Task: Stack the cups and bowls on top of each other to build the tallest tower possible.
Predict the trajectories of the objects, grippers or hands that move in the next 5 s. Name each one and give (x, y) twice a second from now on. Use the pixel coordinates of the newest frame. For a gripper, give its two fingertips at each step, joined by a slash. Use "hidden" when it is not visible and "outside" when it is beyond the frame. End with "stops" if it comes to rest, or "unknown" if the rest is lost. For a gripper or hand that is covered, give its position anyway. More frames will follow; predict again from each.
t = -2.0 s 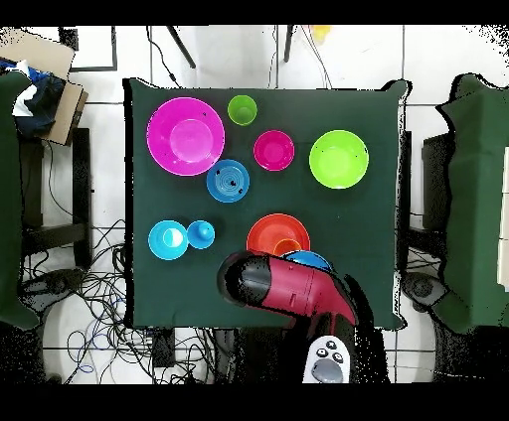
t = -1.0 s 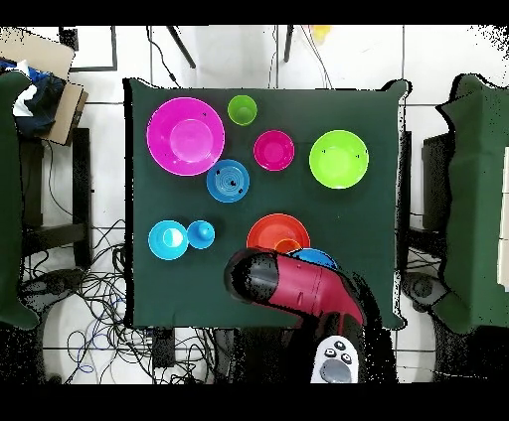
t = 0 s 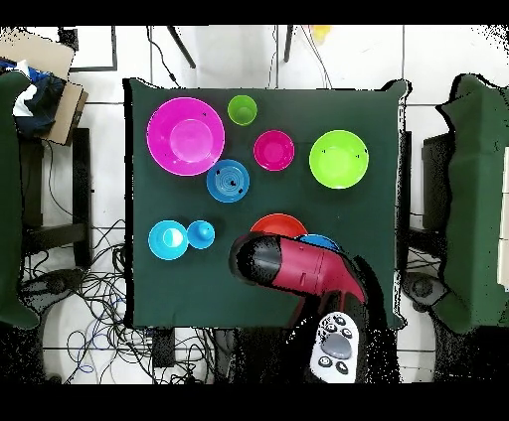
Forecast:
large blue bowl: (314, 264) (314, 263) (309, 261) (301, 257) (297, 257) stops
gripper: (286, 246)/(286, 246) (286, 246)/(286, 246) (281, 244)/(281, 244) (272, 238)/(272, 238) (269, 240)/(269, 240) (269, 238)/(269, 238) (269, 235)/(269, 235) (272, 234)/(272, 234) stops

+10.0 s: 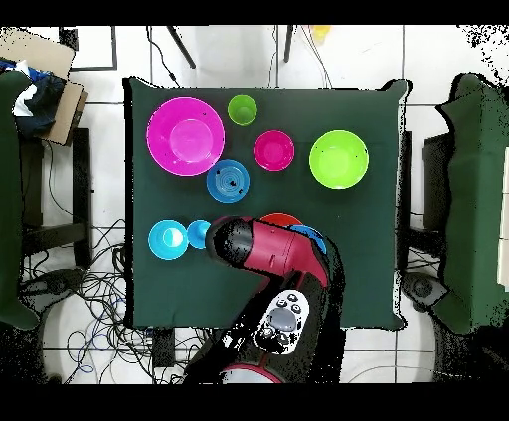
large blue bowl: (298, 254) (298, 254) (298, 253) (298, 253) (298, 253) (299, 253) (301, 253) (305, 245) (304, 226) stops
gripper: (275, 234)/(275, 234) (275, 234)/(275, 234) (275, 233)/(275, 233) (276, 233)/(276, 233) (276, 233)/(276, 233) (276, 233)/(276, 233) (278, 234)/(278, 234) (273, 229)/(284, 237) stops

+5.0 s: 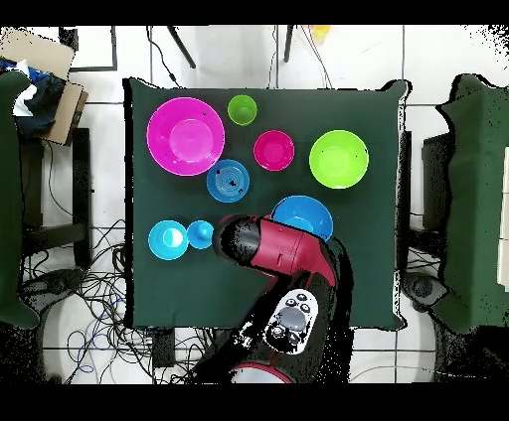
large blue bowl: (302, 224) (295, 230) (273, 234) (276, 231) (281, 228) (275, 230) (273, 229) (277, 228) (280, 226) (271, 229) (266, 232)
gripper: (274, 227)/(287, 237) (266, 234)/(280, 244) (260, 238)/(274, 248) (261, 236)/(275, 247) (262, 236)/(276, 247) (278, 228)/(292, 239) (299, 230)/(313, 241) (291, 244)/(305, 255) (289, 247)/(302, 257) (283, 250)/(296, 260) (282, 252)/(295, 262)

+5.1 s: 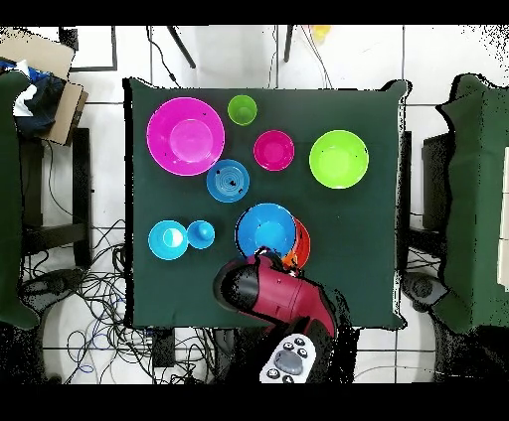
large blue bowl: (266, 232) (268, 234) (268, 234) (267, 236) (283, 233) (305, 232) (312, 234) (312, 234) (311, 234) stops
gripper: (282, 253)/(295, 263) (282, 255)/(295, 265) (282, 255)/(295, 265) (285, 255)/(297, 265) (297, 253)/(309, 263) (311, 252)/(323, 263) (311, 251)/(323, 262) (309, 251)/(321, 261) (308, 250)/(320, 261) stops

